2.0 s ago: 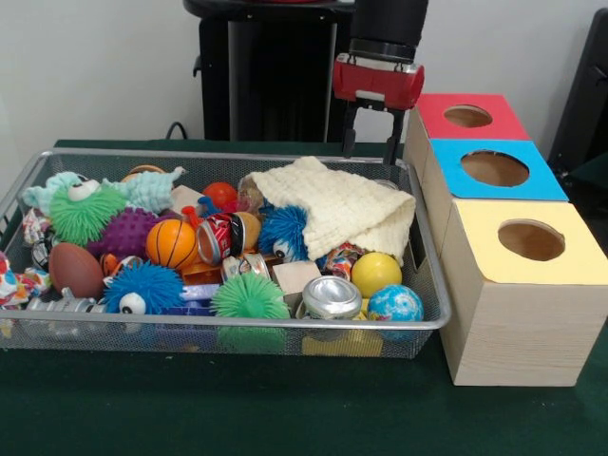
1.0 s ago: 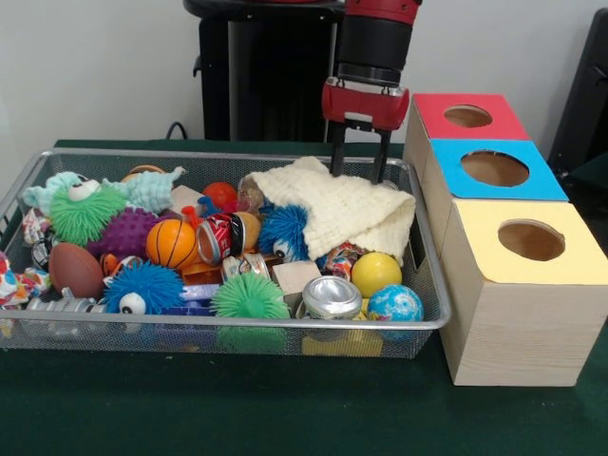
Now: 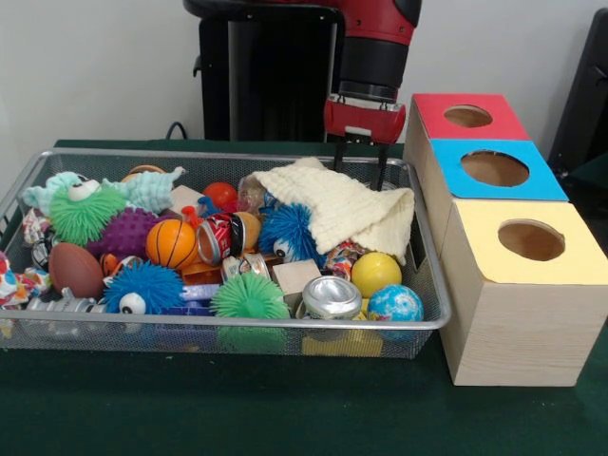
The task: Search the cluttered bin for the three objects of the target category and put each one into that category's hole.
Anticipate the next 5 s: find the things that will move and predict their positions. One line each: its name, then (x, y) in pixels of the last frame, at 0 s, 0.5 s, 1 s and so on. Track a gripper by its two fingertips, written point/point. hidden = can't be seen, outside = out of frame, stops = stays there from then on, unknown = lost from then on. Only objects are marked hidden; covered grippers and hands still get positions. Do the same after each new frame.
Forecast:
gripper: (365, 190)/(337, 184) (359, 187)/(359, 187) (359, 185)/(359, 185) (369, 179)/(369, 179) (363, 177)/(363, 177) (364, 188)/(364, 188) (378, 212)/(378, 212) (357, 228)/(357, 228) (362, 231)/(362, 231) (369, 227)/(369, 227) (368, 220)/(368, 220)

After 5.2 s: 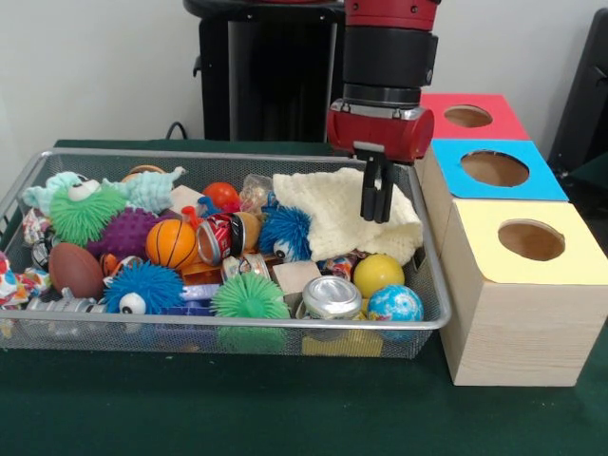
gripper: (368, 218)/(368, 218) (357, 210)/(357, 210) (224, 187)/(224, 187) (190, 170)/(190, 170) (258, 168)/(258, 168) (274, 171)/(274, 171) (286, 169)/(277, 169) (297, 173)/(268, 172) (290, 164)/(260, 163) (244, 131)/(215, 130) (274, 148)/(245, 148)

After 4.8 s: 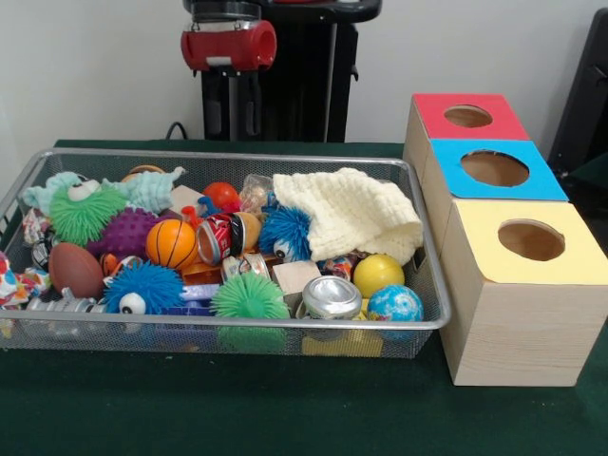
gripper: (247, 133)/(217, 131) (300, 161)/(270, 162) (305, 171)/(277, 171) (279, 169)/(252, 168) (284, 171)/(256, 171) (297, 180)/(269, 180) (284, 190)/(256, 189) (272, 189)/(245, 189) (269, 190)/(242, 189) (280, 194)/(252, 194) (270, 200)/(243, 200)

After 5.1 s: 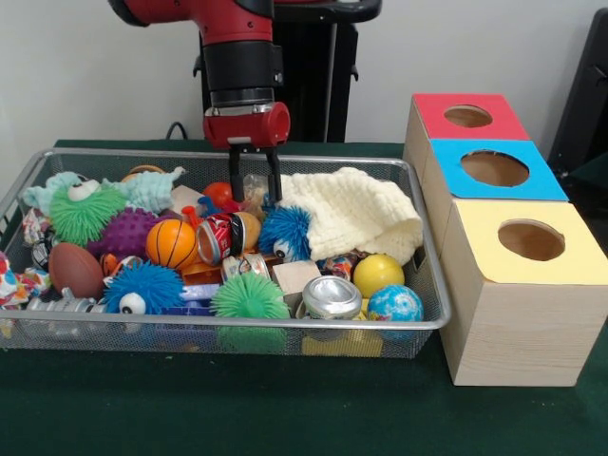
gripper: (267, 200)/(240, 200) (266, 199)/(238, 199) (268, 199)/(240, 199) (254, 209)/(229, 203) (233, 209)/(212, 199) (224, 207)/(204, 196) (228, 209)/(209, 197) (241, 209)/(221, 197) (246, 198)/(227, 186) (248, 195)/(229, 183) (260, 199)/(241, 187)

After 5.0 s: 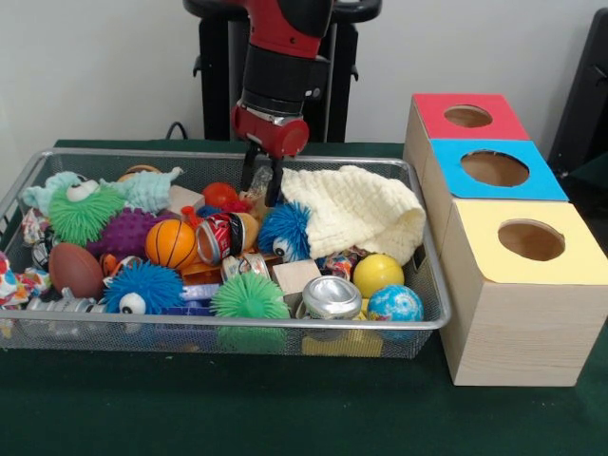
clear plastic bottle with blue label: (288, 191) (291, 191) (293, 191) (294, 190) (291, 189) (287, 180) (288, 150) (284, 141) (289, 125) (308, 90) (330, 50)
cream quilted cloth: (355, 211) (358, 210) (358, 210) (359, 209) (358, 208) (359, 205) (365, 195) (365, 193) (363, 186) (358, 186) (353, 199)
gripper: (263, 201)/(244, 189) (269, 209)/(251, 198) (267, 210)/(251, 200) (261, 207)/(257, 205) (256, 208)/(253, 205) (250, 198)/(247, 196) (254, 169)/(250, 167) (250, 161)/(247, 159) (251, 147)/(248, 145) (281, 105)/(277, 104) (291, 74)/(287, 73)

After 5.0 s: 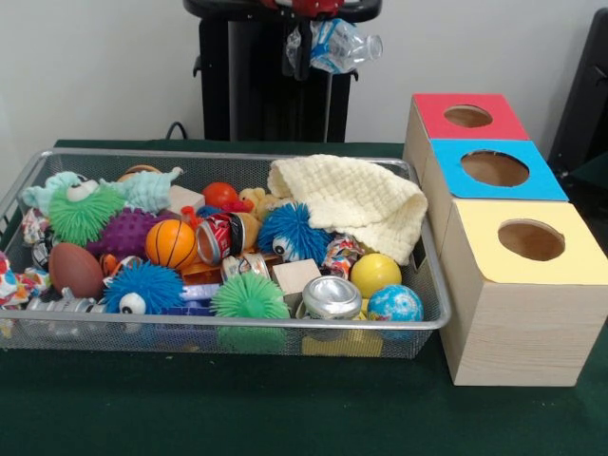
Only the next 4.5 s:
clear plastic bottle with blue label: (333, 47) (352, 39) (392, 48) (401, 62) (417, 75) (437, 84) (445, 90) (455, 97) (473, 101) (472, 107)
gripper: (291, 74)/(287, 73) (309, 68)/(304, 66) (348, 76)/(343, 75) (358, 91)/(354, 89) (372, 103)/(367, 102) (395, 109)/(390, 108) (399, 113)/(395, 112) (411, 121)/(407, 119) (429, 122)/(424, 121) (427, 129)/(423, 127)

